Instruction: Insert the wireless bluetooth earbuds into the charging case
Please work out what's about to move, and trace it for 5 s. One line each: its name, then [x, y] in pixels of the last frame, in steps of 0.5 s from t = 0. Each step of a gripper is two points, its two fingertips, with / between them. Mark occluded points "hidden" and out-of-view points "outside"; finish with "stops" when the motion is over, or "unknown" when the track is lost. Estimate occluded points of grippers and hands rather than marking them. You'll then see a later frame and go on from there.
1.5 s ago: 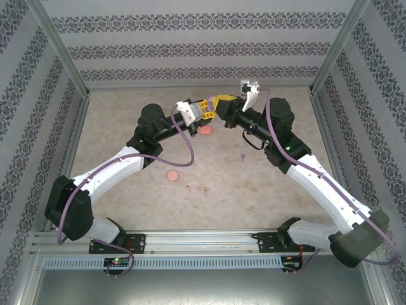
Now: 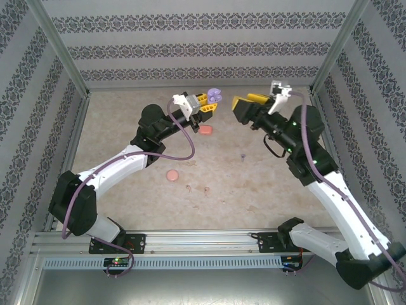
purple charging case: [214, 96] [209, 100] [205, 103] stops
purple earbud: [218, 97] [213, 101] [209, 104] stops
robot's left gripper: [214, 99]/[216, 103] [209, 105]/[212, 108] [204, 107]/[207, 111] stops
robot's right gripper: [234, 99]/[247, 97] [241, 135]/[255, 139] [240, 151]/[250, 154] [239, 152]/[248, 154] [240, 154]/[247, 155] stops

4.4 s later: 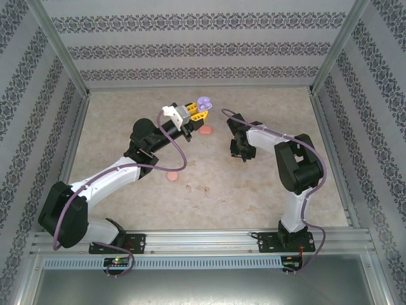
robot's right gripper: [238, 155]/[245, 156] [238, 155]/[244, 156] [238, 155]/[244, 156] [239, 156]/[243, 157] [236, 160]/[245, 162] [236, 159]/[245, 161] [236, 155]/[245, 157] [237, 158]/[244, 159] [238, 157]/[242, 158] [240, 156]/[242, 156] [238, 121]/[241, 123]

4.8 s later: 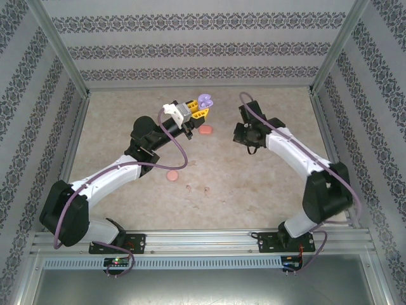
purple charging case: [205, 102] [206, 98] [210, 99] [211, 100] [211, 99] [212, 99] [212, 100] [214, 103] [217, 110] [220, 116] [227, 119]
purple earbud: hidden hidden hidden [215, 98] [212, 100] [211, 100] hidden [212, 105] [214, 109] hidden hidden
purple earbud: [209, 103] [211, 99] [214, 101] [215, 102] hidden hidden hidden [218, 104] [220, 109] hidden hidden
robot's left gripper: [205, 105]/[208, 108] [206, 101]/[209, 105] [210, 103]/[212, 107] [211, 102]/[213, 106] [211, 102]/[214, 106] [211, 102]/[214, 106] [212, 103]/[214, 107] [213, 104]/[215, 108] [216, 111]/[218, 115] [219, 116]/[221, 120] [227, 118]/[229, 120]
robot's right gripper: [239, 138]/[242, 139] [238, 95]/[241, 97] [224, 89]/[227, 90] [216, 91]/[219, 92] [213, 93]/[216, 95] [213, 96]/[216, 97] [211, 96]/[222, 99] [231, 88]/[238, 91] [215, 90]/[216, 91] [231, 108]/[232, 108] [251, 133]/[257, 136]

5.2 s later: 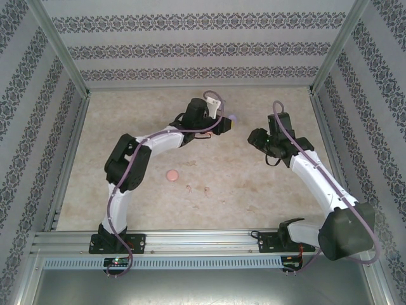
purple charging case: [231, 119] hidden hidden hidden hidden [227, 134] stops
robot's left gripper: [230, 122]/[232, 123] [231, 129]/[234, 128] [227, 139]/[233, 137] [220, 138]/[229, 138] [212, 114]/[223, 115] [173, 113]/[187, 114] [131, 111]/[153, 104] [103, 121]/[118, 103] [100, 124]/[115, 106] [99, 129]/[115, 110] [105, 131]/[121, 114]
robot's right gripper: [252, 138]/[261, 144] [256, 137]/[266, 144] [252, 133]/[266, 143] [251, 133]/[268, 144] [250, 136]/[267, 146] [213, 152]/[232, 156] [182, 165]/[200, 163] [169, 173]/[187, 169] [166, 178]/[182, 173] [167, 179]/[181, 174] [169, 178]/[178, 174]

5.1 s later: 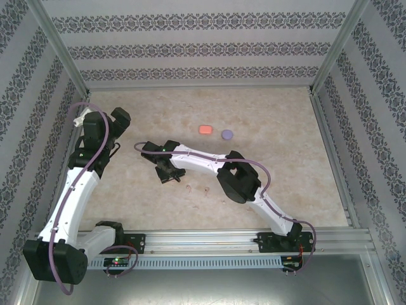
robot's left gripper: [106, 132]/[122, 114] [120, 145]/[136, 131] [160, 135]/[174, 131] [194, 126]/[201, 127] [202, 124]/[208, 125] [205, 121]/[210, 122] [208, 120]/[211, 121] [209, 120]/[211, 121] [209, 122]/[211, 123] [211, 125]/[213, 126] [210, 127]/[212, 128]
robot's right gripper: [168, 178]/[178, 174] [181, 153]/[191, 152] [209, 127]/[218, 132] [210, 115]/[215, 124] [207, 115]/[211, 124] [206, 115]/[210, 125] [205, 114]/[209, 124] [206, 113]/[211, 125] [228, 107]/[236, 122] [219, 124]/[229, 126] [214, 126]/[222, 126]

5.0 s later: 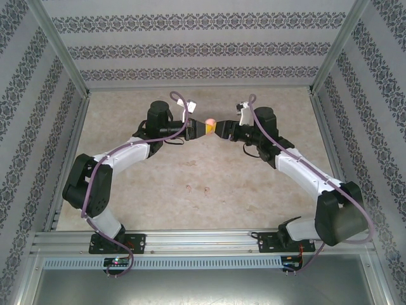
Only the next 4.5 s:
robot's left gripper: [210, 127]/[212, 128] [210, 126]/[211, 126] [210, 125]/[211, 126] [211, 125]/[212, 126] [211, 123]/[212, 124] [211, 123]/[212, 124] [211, 122]/[214, 124] [205, 116]/[212, 122] [203, 120]/[209, 128] [203, 127]/[207, 135]
robot's right gripper: [214, 126]/[222, 126] [225, 127]/[232, 129] [216, 125]/[221, 126] [215, 125]/[219, 125] [214, 123]/[217, 124] [214, 122]/[214, 122] [216, 122]/[216, 122] [221, 124]/[222, 124] [222, 124]/[222, 124] [213, 130]/[213, 130]

